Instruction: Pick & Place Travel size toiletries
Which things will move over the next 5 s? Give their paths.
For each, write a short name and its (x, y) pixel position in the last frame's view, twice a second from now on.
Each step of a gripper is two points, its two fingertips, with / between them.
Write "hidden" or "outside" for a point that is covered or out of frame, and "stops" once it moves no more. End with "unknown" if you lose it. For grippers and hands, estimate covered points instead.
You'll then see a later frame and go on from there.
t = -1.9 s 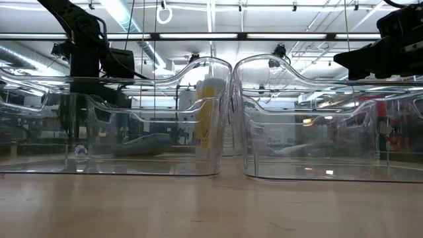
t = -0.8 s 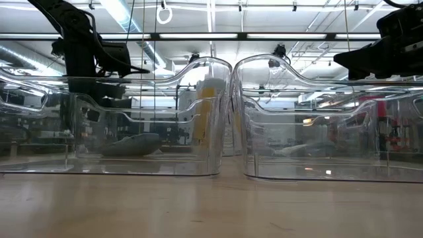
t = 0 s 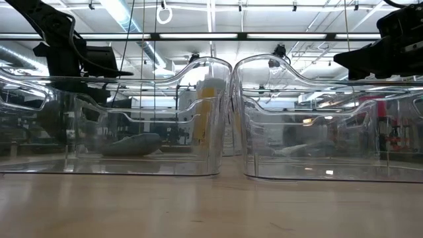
clear plastic bin: (143, 128) (143, 128) (143, 128) (143, 128) (143, 128) (141, 128) (139, 125) (136, 125) (133, 126) (130, 127) (128, 127)
light gray toiletry tube: (132, 145) (132, 145) (132, 145) (132, 145) (132, 145) (130, 145) (129, 143) (125, 143) (121, 144) (117, 145) (115, 145)
robot's left gripper: (89, 144)/(64, 149) (90, 145)/(64, 150) (87, 146)/(67, 149) (86, 146)/(69, 149) (87, 147)/(70, 150) (86, 148)/(69, 151) (81, 149)/(72, 150) (78, 150)/(73, 150) (78, 148)/(74, 149) (75, 147)/(71, 148) (77, 142)/(73, 142)

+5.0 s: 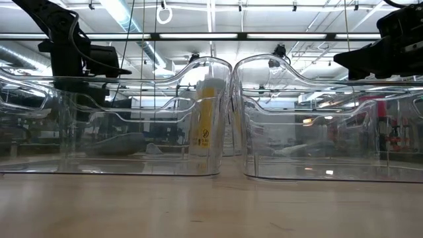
dark blue razor with clear cap: (71, 149) (71, 147) (69, 137) (68, 127) (73, 116) (90, 101) (107, 86) (122, 85) (137, 88) (159, 59) (161, 56)
robot's left gripper: (77, 142)/(73, 142) (69, 138)/(65, 138) (68, 126)/(65, 127) (69, 117)/(65, 117) (72, 105)/(69, 105) (89, 89)/(87, 89) (104, 83)/(102, 83) (124, 84)/(122, 83) (135, 85)/(133, 85) (154, 59)/(152, 58) (155, 55)/(154, 54)

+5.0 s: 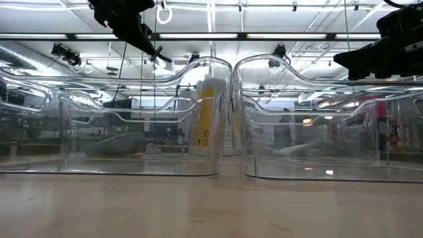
dark blue razor with clear cap: (161, 56) (160, 44) (159, 32) (137, 25) (111, 38) (103, 38) (103, 41) (100, 155) stops
robot's left gripper: (155, 55)/(154, 54) (152, 37)/(149, 36) (146, 29)/(143, 27) (115, 16)/(109, 13) (77, 29)/(67, 25) (68, 30)/(58, 27) (69, 30)/(52, 24) (84, 37)/(55, 29) (89, 47)/(65, 41) (63, 40)/(42, 32) (34, 52)/(14, 42)

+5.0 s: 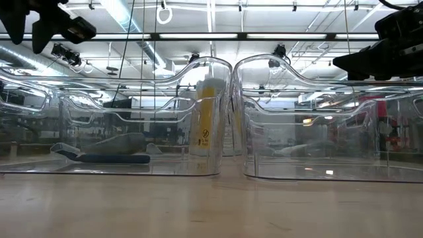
robot's left gripper: (34, 52)/(14, 42) outside outside outside outside outside outside outside outside outside outside

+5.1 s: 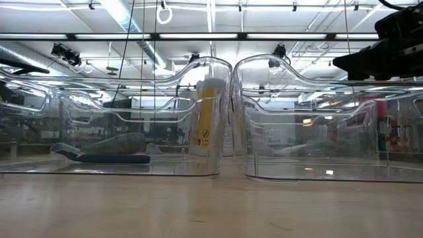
dark gray toiletry tube: hidden hidden hidden hidden hidden hidden hidden hidden (2, 48) (5, 42) (15, 50)

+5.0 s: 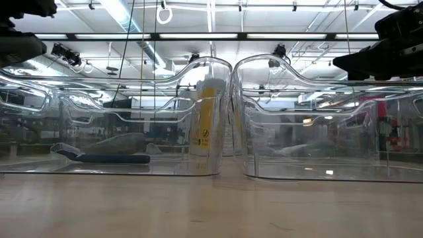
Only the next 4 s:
dark gray toiletry tube: (15, 50) (41, 52) (67, 55) (85, 56) (103, 58) (120, 59) (129, 67) (131, 80) (130, 93)
robot's left gripper: outside (42, 72)/(21, 55) (68, 69)/(54, 52) (89, 70)/(80, 57) (106, 69)/(100, 59) (123, 66)/(119, 59) (128, 74)/(125, 69) (135, 89)/(131, 85) (136, 99)/(131, 95)

